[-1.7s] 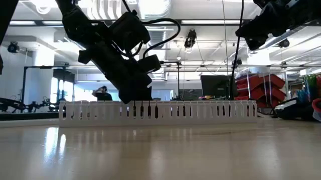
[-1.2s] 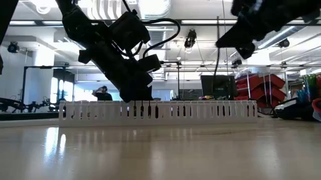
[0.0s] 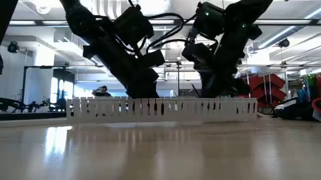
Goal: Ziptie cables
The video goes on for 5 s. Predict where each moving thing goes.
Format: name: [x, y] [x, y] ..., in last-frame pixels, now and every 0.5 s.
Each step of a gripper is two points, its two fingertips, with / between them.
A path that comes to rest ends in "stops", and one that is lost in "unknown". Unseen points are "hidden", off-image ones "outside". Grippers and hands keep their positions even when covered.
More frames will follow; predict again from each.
white slotted cable duct: [162, 110] [162, 107] [161, 104] stops
black cable: [222, 112] [223, 109] [223, 106] [222, 99] [224, 98] [225, 99] [226, 98] [226, 101] [226, 104] stops
left gripper: [156, 115]/[163, 114] [158, 112]/[166, 109] [159, 109]/[167, 104] [156, 110]/[164, 102] [156, 110]/[166, 102] stops
right gripper: [202, 109]/[203, 105] [200, 106]/[202, 103] [198, 102]/[199, 99] [197, 95]/[197, 92] [199, 100]/[199, 97] [199, 105]/[199, 102] [198, 104]/[198, 101] [204, 99]/[196, 91] [205, 93]/[197, 83] [197, 92]/[193, 87] [194, 90]/[192, 87]

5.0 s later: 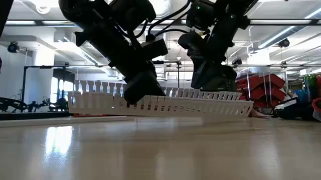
black cable: [226, 105] [227, 106] [228, 107] [228, 107] [228, 103] [226, 98] [225, 98] [224, 98] [224, 98] [223, 98] [225, 102]
right gripper: [194, 90]/[192, 87] [201, 86]/[196, 83] [205, 83]/[198, 81] [204, 87]/[196, 85] [204, 96]/[196, 93] [202, 98]/[194, 95] [189, 91]/[184, 88] [183, 95]/[181, 93] [174, 100]/[172, 97] [156, 98]/[155, 95] [155, 94]/[153, 91]

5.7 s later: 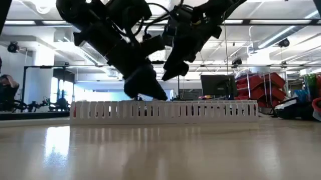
left gripper: [165, 101]/[168, 98] [138, 46]/[141, 39] [117, 59]/[119, 55] [114, 83]/[117, 79] [121, 72]/[122, 67] [130, 48]/[128, 39] [131, 48]/[131, 42] [130, 53]/[131, 46] [129, 51]/[129, 43] [128, 49]/[126, 39] [122, 64]/[121, 56]
right gripper: [164, 81]/[162, 78] [175, 66]/[173, 64] [173, 49]/[170, 46] [159, 39]/[157, 33] [133, 30]/[130, 24] [120, 22]/[116, 12] [126, 37]/[124, 33] [130, 42]/[128, 37] [141, 48]/[135, 42] [152, 53]/[142, 47] [159, 71]/[149, 67]

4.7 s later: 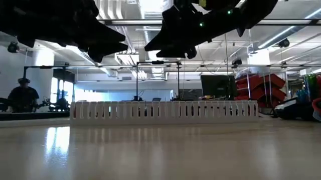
long white duct cover: [59, 122] [59, 122] [59, 122] [59, 122] [58, 122] [61, 92] [86, 90] [111, 115] [114, 119] [116, 119] [113, 118]
left gripper: [128, 48]/[125, 38] [114, 77]/[112, 70] [92, 110]/[89, 105] [77, 120]/[83, 116] [75, 121]/[79, 118] [86, 79]/[89, 77] [101, 46]/[101, 46] [101, 64]/[99, 66] [92, 107]/[97, 108] [89, 119]/[99, 116] [88, 118]/[93, 116]
right gripper: [156, 55]/[145, 48] [158, 73]/[149, 69] [155, 80]/[149, 75] [156, 82]/[151, 76] [152, 57]/[147, 49] [142, 60]/[138, 55] [131, 54]/[128, 50] [135, 58]/[133, 54] [139, 62]/[137, 58] [140, 64]/[138, 60] [144, 64]/[142, 62]

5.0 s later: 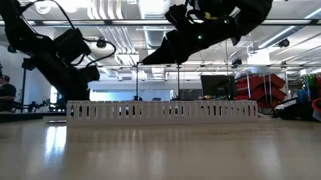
long white duct cover: [113, 118] [124, 96] [133, 81] [146, 81] [168, 70] [175, 56] [176, 47] [176, 44] [175, 43] [175, 41] [173, 45]
left gripper: [88, 118]/[93, 116] [100, 94]/[104, 90] [108, 73]/[110, 71] [114, 68]/[117, 65] [112, 55]/[119, 52] [109, 60]/[122, 52] [117, 67]/[127, 51] [118, 68]/[125, 51] [115, 67]/[120, 52] [113, 66]/[115, 53] [112, 66]/[115, 56]
right gripper: [144, 64]/[142, 62] [142, 79]/[143, 69] [141, 92]/[145, 74] [154, 89]/[158, 73] [170, 77]/[174, 61] [174, 61]/[180, 47] [170, 52]/[175, 39] [168, 48]/[173, 36] [167, 45]/[172, 34] [166, 42]/[171, 33] [147, 50]/[151, 42]

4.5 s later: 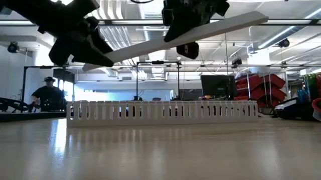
white slotted cable duct: [162, 113] [162, 113] [162, 113] [162, 113] [162, 113] [162, 113] [158, 113] [148, 113] [138, 113] [132, 114] [134, 113]
long white duct cover: [175, 41] [173, 45] [171, 50] [169, 54] [169, 54] [175, 52] [194, 53] [216, 56] [237, 59] [252, 57] [254, 52]
black cable: [221, 114] [221, 114] [221, 114] [221, 114] [221, 114] [221, 114] [219, 114] [215, 113] [211, 112] stops
left gripper: [113, 66]/[115, 53] [112, 66]/[115, 56] [112, 66]/[115, 58] [113, 66]/[115, 60] [114, 66]/[116, 61] [103, 68]/[105, 64] [78, 77]/[82, 74] [55, 93]/[61, 88] [32, 108]/[39, 102] [56, 98]/[63, 93] [120, 86]/[123, 81]
right gripper: [166, 42]/[171, 33] [147, 50]/[151, 42] [128, 59]/[131, 52] [114, 68]/[115, 62] [117, 72]/[115, 67] [124, 70]/[122, 65] [144, 70]/[143, 65] [165, 76]/[165, 68] [186, 81]/[188, 70] [200, 81]/[202, 70] [202, 75]/[204, 68]

